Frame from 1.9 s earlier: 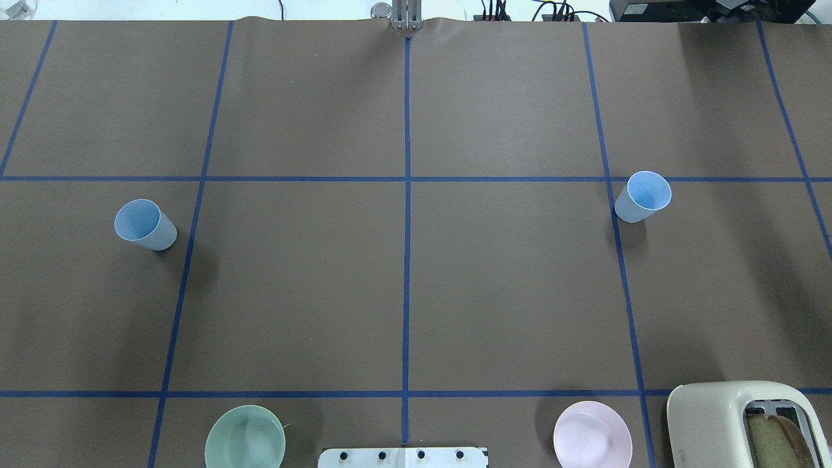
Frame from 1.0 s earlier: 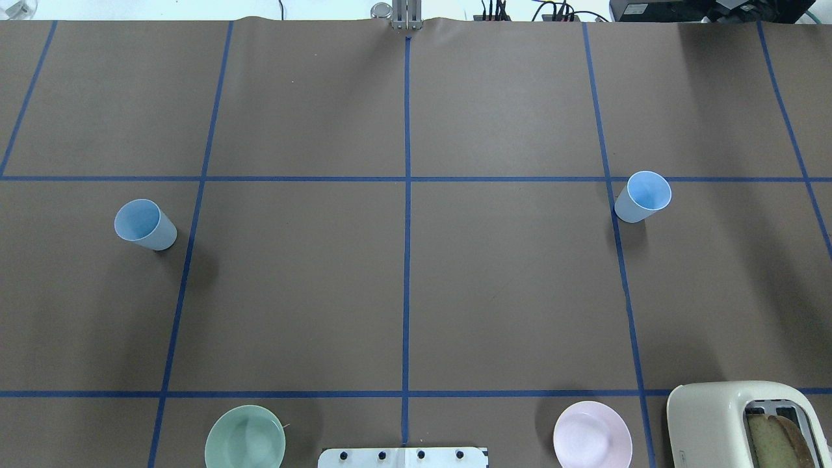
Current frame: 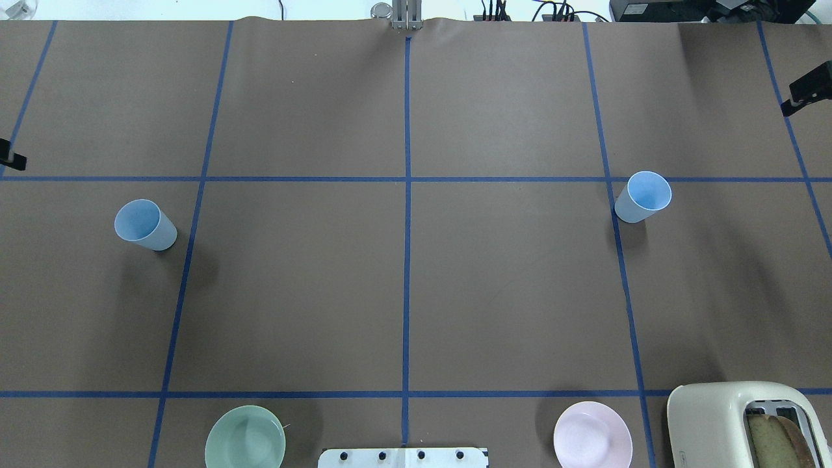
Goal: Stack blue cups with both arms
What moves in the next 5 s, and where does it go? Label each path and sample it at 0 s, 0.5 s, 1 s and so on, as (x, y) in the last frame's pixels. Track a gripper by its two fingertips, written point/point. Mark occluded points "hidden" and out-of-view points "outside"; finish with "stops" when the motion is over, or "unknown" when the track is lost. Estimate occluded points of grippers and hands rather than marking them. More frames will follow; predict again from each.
light blue cup: (146, 225) (146, 225) (146, 225) (146, 225) (150, 222) (167, 213) (214, 186) (276, 193) (315, 205) (340, 210) (363, 220)
robot's left gripper: outside/(23, 166) (56, 193)/(102, 191) (95, 207)/(140, 207) (109, 214)/(152, 216) (120, 218)/(149, 219) (149, 213)/(151, 213) (192, 189)/(194, 189) (256, 194)/(257, 194) (298, 209)/(300, 209) (319, 211)/(321, 211) (342, 223)/(344, 222)
robot's right gripper: (787, 112)/outside (743, 125)/(792, 123) (729, 127)/(776, 127) (726, 125)/(773, 125) (724, 123)/(771, 124) (710, 135)/(756, 136) (668, 155)/(712, 157) (648, 165)/(693, 167) (640, 178)/(684, 180) (636, 187)/(679, 188) (637, 187)/(676, 189)

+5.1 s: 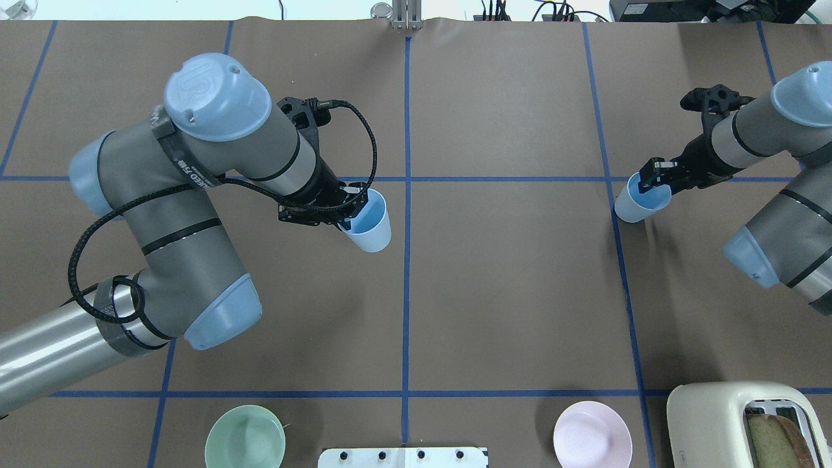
light blue cup: (365, 221) (382, 233) (394, 246) (401, 256) (408, 263) stops
light blue cup: (642, 196) (634, 182) (630, 140) (625, 114) (623, 106) (568, 126) (507, 148) (451, 179) (404, 218) (405, 230) (407, 238)
robot's left gripper: (344, 223)/(345, 223) (359, 234)/(361, 234) (374, 247)/(376, 246) (380, 255)/(381, 255) (386, 263)/(387, 263) (364, 253)/(398, 248) (278, 198)/(329, 194) (191, 155)/(241, 156) (148, 144)/(196, 148) stops
robot's right gripper: (639, 188)/(673, 189) (649, 183)/(651, 183) (649, 139)/(651, 140) (641, 111)/(643, 111) (641, 107)/(643, 108) (616, 105)/(618, 105) (540, 140)/(542, 141) (465, 182)/(467, 183) (428, 222)/(430, 223) (426, 236)/(428, 237) (429, 243)/(431, 243)

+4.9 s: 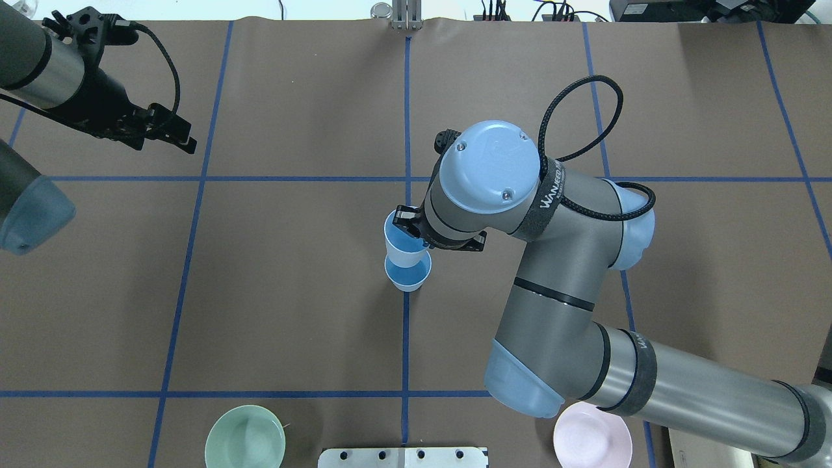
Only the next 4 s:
light blue cup: (407, 238) (405, 242) (406, 253) (408, 263) stops
robot's left gripper: (143, 144)/(192, 148) (144, 145)/(192, 148) (143, 145)/(192, 149) (143, 144)/(191, 148) (101, 129)/(149, 134) (12, 107)/(57, 115) outside outside outside
robot's right gripper: (429, 242)/(431, 243) (427, 247)/(430, 248) (426, 248)/(429, 249) (415, 239)/(450, 248) (485, 160)/(540, 167) (648, 93)/(704, 93) (766, 87)/(821, 83) (806, 104)/outside (821, 106)/outside

